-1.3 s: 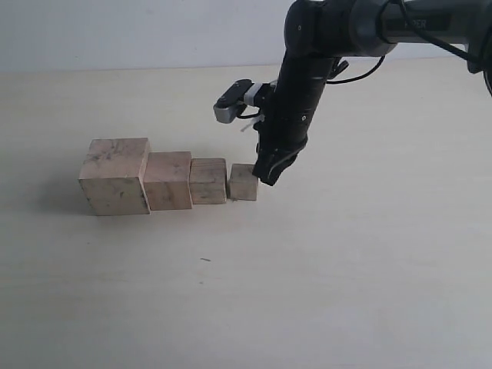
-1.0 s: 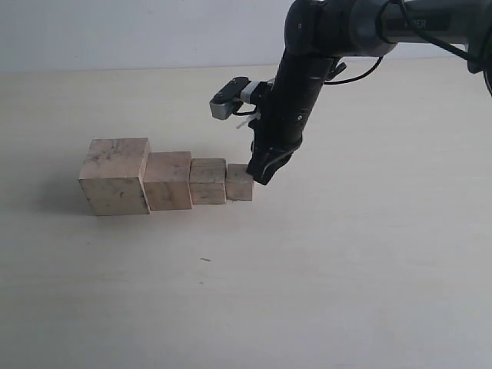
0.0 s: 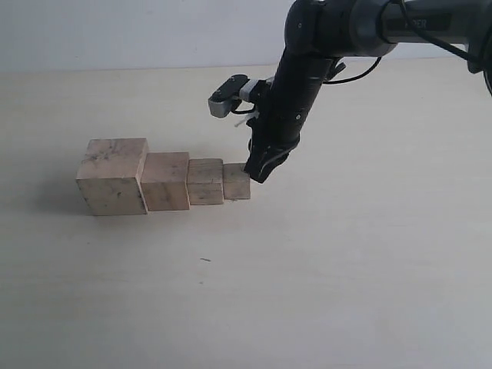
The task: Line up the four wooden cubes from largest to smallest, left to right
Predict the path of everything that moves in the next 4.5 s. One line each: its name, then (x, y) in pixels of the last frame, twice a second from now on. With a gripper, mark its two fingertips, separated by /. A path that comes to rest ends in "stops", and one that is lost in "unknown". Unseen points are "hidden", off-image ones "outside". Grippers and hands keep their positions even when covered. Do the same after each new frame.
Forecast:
robot's right gripper: (257, 179)/(257, 178) (271, 156)/(271, 156) (285, 93)/(285, 92) (320, 4)/(320, 4) outside outside outside outside outside outside

